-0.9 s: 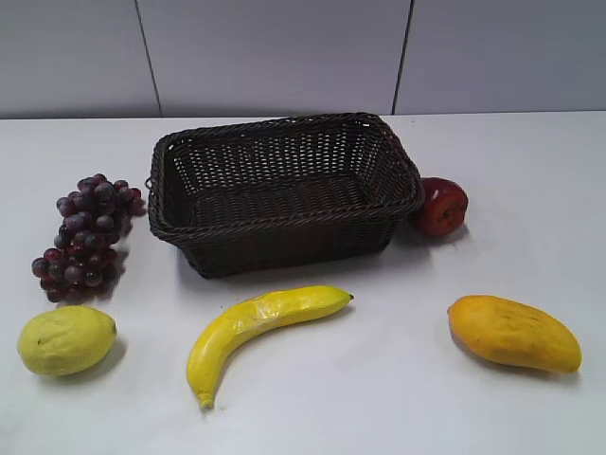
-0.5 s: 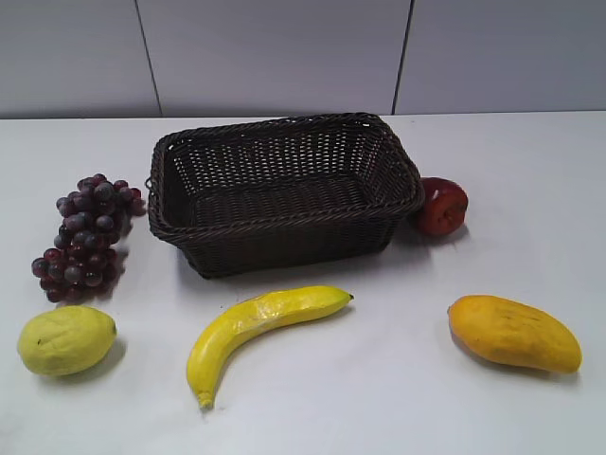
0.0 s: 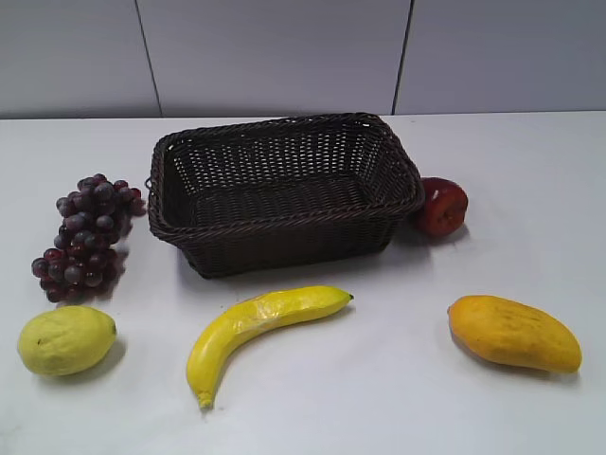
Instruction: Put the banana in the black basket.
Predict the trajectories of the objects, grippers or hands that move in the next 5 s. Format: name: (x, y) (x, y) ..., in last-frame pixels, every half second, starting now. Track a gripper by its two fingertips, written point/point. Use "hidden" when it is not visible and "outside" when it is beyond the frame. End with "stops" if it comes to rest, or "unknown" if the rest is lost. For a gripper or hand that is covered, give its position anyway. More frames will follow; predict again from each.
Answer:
yellow banana: (252, 322) (252, 322) (252, 322) (252, 322) (252, 322) (252, 322) (252, 320) (246, 313) (248, 231) (287, 78) (279, 137)
robot's left gripper: outside outside (10, 191)/(65, 216) (156, 241)/(198, 281) (174, 312)/(208, 355) (204, 317)/(235, 359) (226, 319)/(252, 350) (224, 333)/(241, 354) (211, 274)/(230, 294) (266, 54)/(287, 77) (264, 137)/(278, 157)

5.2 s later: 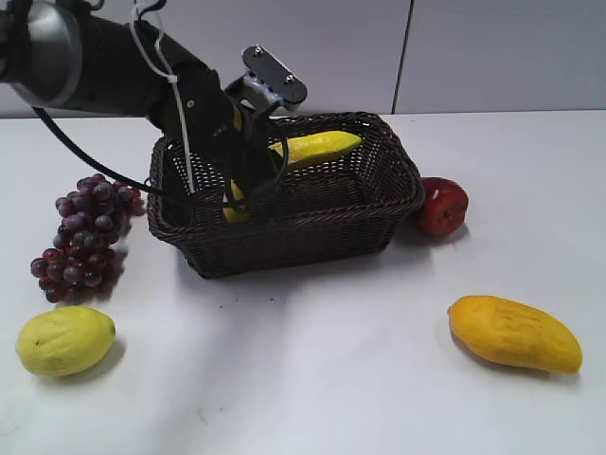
yellow banana: (276, 161) (279, 195) stops
robot's left gripper: (261, 169)/(275, 189) (249, 159)/(274, 195) (188, 84)/(227, 120) (85, 85)/(132, 122) outside outside outside stops

